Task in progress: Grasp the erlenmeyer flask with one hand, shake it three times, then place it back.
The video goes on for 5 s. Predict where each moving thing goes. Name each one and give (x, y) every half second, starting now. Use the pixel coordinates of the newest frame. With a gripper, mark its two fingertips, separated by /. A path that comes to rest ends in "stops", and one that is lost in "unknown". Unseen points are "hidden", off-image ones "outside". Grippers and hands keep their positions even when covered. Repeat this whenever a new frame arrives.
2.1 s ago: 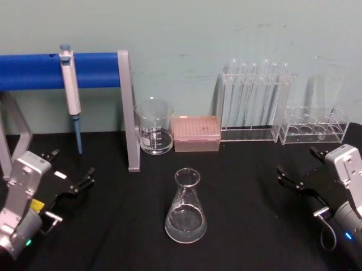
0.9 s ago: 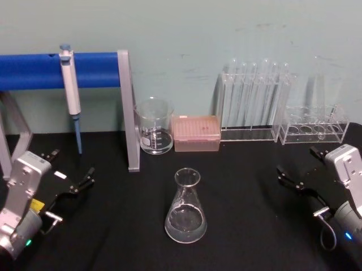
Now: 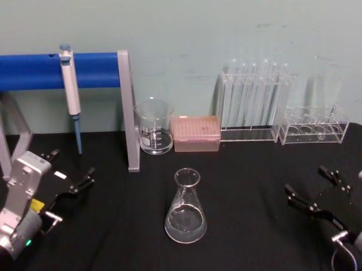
robot's right gripper: (288, 186)/(320, 168) (275, 210)/(306, 187) (256, 221)/(284, 194) (235, 223)/(259, 195) (216, 221)/(239, 192) (200, 212)/(222, 185) (182, 208)/(203, 180) (171, 203)/(193, 175) (166, 198)/(188, 171) (166, 198)/(188, 171) (168, 195)/(186, 173)

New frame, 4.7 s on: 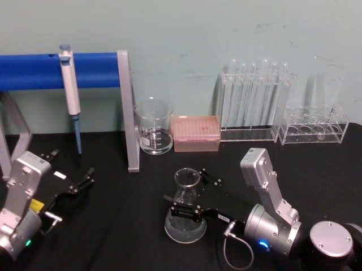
glass erlenmeyer flask: (186, 208) (186, 208) (186, 208) (186, 204) (188, 195) (190, 190) (190, 191) (184, 200) (182, 202) (189, 195) (213, 176)
robot's right gripper: (166, 198)/(188, 171) (170, 192)/(183, 176) (172, 190)/(182, 178) (172, 188)/(183, 175) (176, 175)/(187, 163) (178, 168)/(190, 156) (179, 169)/(190, 157) (169, 184)/(180, 170) (162, 194)/(172, 179) (175, 177)/(187, 164) (203, 154)/(217, 144)

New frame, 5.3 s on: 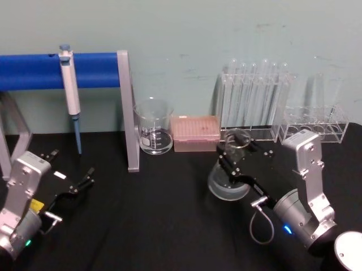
glass erlenmeyer flask: (231, 167) (248, 161) (226, 172) (204, 183) (191, 194) (187, 199) (208, 182) (235, 167) (237, 168) (222, 175) (206, 184)
robot's right gripper: (221, 144)/(237, 136) (241, 137)/(257, 131) (221, 145)/(236, 137) (193, 161)/(207, 150) (171, 181)/(184, 167) (172, 180)/(185, 166) (196, 160)/(210, 149) (227, 144)/(242, 135) (231, 143)/(246, 136) (212, 152)/(226, 143) (191, 165)/(204, 153)

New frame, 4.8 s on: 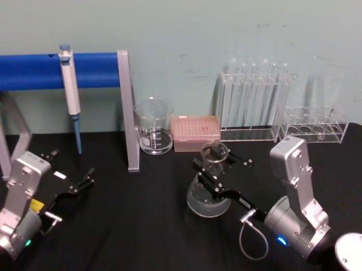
glass erlenmeyer flask: (210, 181) (199, 188) (196, 189) (194, 190) (191, 192) (187, 200) (185, 205) stops
robot's right gripper: (198, 160)/(212, 149) (185, 168)/(198, 156) (182, 169)/(196, 156) (180, 170)/(194, 158) (177, 173)/(189, 160) (172, 181)/(184, 169) (169, 187)/(181, 175) stops

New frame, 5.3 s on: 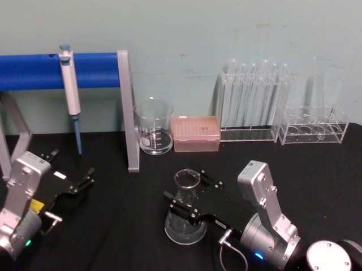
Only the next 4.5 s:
robot's right gripper: (167, 192)/(187, 172) (164, 197)/(190, 169) (164, 197)/(190, 169) (169, 195)/(195, 167) (177, 191)/(203, 164) (186, 193)/(212, 165) (201, 188)/(228, 160) (220, 168)/(251, 145) (231, 164)/(263, 146) (233, 167)/(264, 152)

